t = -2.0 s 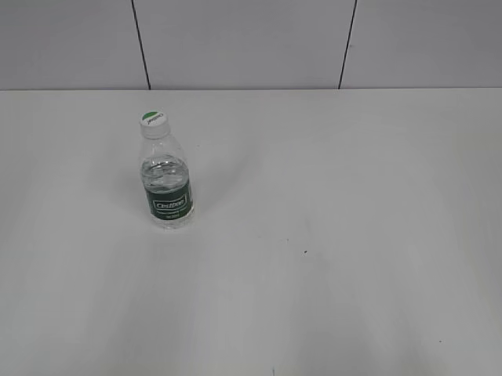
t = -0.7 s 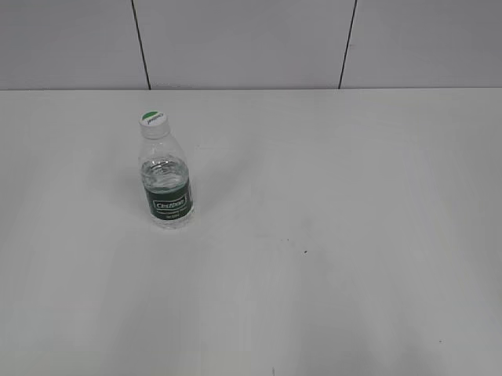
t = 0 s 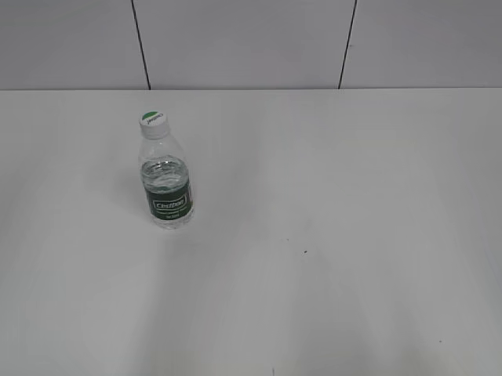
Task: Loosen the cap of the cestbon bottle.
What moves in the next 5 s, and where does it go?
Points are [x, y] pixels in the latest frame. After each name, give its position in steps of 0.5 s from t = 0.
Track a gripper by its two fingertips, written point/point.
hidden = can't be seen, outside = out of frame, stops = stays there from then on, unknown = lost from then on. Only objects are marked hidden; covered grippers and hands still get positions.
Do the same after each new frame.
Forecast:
clear water bottle with green label: [166, 175] [166, 175] [166, 175] [166, 175] [166, 175] [166, 175] [166, 175] [166, 175] [167, 175] [174, 174] [182, 176]
white and green bottle cap: [154, 123] [154, 123] [154, 123] [154, 123] [154, 123] [154, 123] [154, 123] [154, 123] [156, 123] [164, 122] [173, 125]
robot's left gripper: outside outside [24, 54]/[42, 58] [50, 105]/[62, 112] [87, 156]/[90, 170] [98, 162]/[100, 176] [97, 140]/[106, 165] [118, 164]/[128, 185] [138, 173]/[144, 192] [169, 186]/[172, 205] [177, 187]/[180, 207]

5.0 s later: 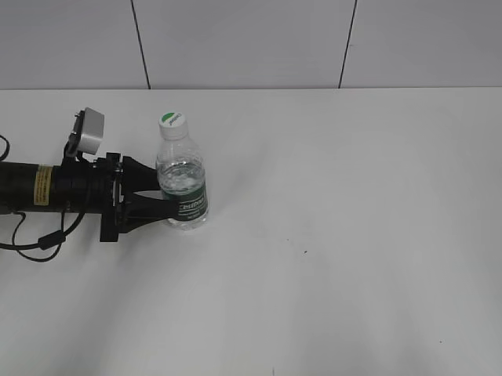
clear water bottle with green label: [182, 176] [182, 176] [182, 176] [182, 176] [181, 171] [204, 166] [233, 182] [262, 200] [275, 208] stops
white and green bottle cap: [173, 125] [173, 125] [173, 125] [173, 125] [169, 113] [195, 108] [229, 126] [263, 145] [278, 154] stops
robot's left gripper: [177, 187]/[180, 207] [177, 177]/[183, 202] [200, 177]/[206, 202] [205, 183]/[213, 204] [205, 181]/[212, 196] [223, 175]/[228, 192] [280, 204]/[283, 227] [297, 217]/[301, 242] stops
robot's right gripper: outside outside outside outside outside outside outside outside outside outside [497, 107]/outside

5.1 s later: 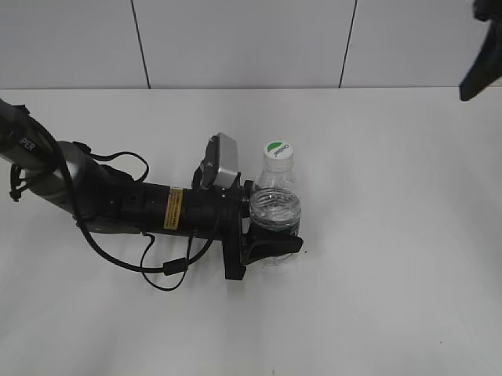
robot's right gripper: [471, 98]/outside [343, 102]/[379, 109] [291, 129]/[326, 133] [276, 135]/[312, 139] [265, 143]/[302, 146] [264, 152]/[300, 154] [265, 153]/[297, 154] [266, 153]/[295, 154] [264, 158]/[291, 160] [264, 160]/[291, 158] [266, 162]/[286, 153]

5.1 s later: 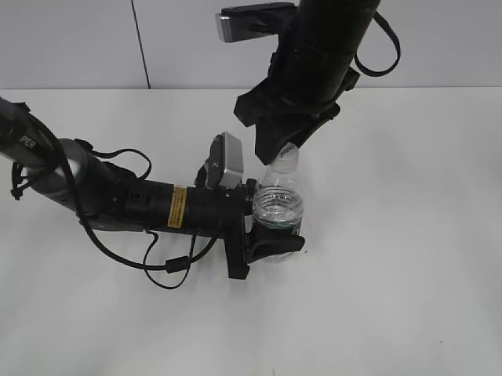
robot's right gripper: [266, 162]/[285, 152] [266, 164]/[278, 150] [268, 166]/[274, 149] [273, 168]/[270, 149] [274, 168]/[270, 149] [280, 171]/[276, 148] [270, 159]/[275, 132] [259, 134]/[292, 128] [259, 128]/[298, 132] [265, 139]/[304, 142] [262, 149]/[300, 152]

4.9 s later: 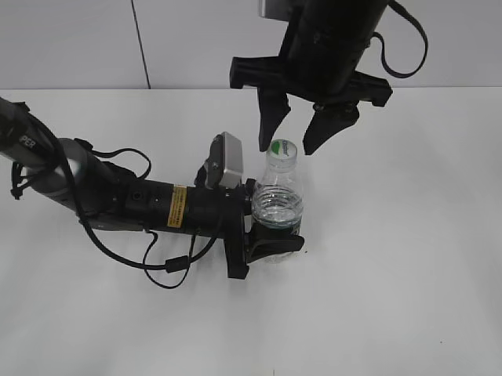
robot's right gripper: [262, 148]/[301, 150] [261, 154]/[299, 156] [265, 155]/[295, 157] [267, 156]/[293, 156] [270, 161]/[289, 151] [275, 165]/[282, 148] [282, 166]/[275, 146] [287, 166]/[269, 147] [288, 165]/[266, 149] [287, 165]/[264, 149] [287, 169]/[259, 146]

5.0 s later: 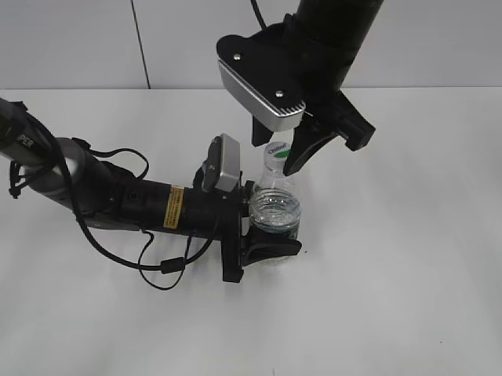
robot's right gripper: [287, 170]/[259, 145] [280, 156]/[261, 125] [269, 57]/[285, 30] [262, 47]/[303, 49] [263, 126]/[305, 130] [271, 134]/[313, 138] [260, 156]/[299, 160] [263, 159]/[295, 162] [262, 161]/[294, 164] [264, 163]/[290, 162] [273, 170]/[282, 154]

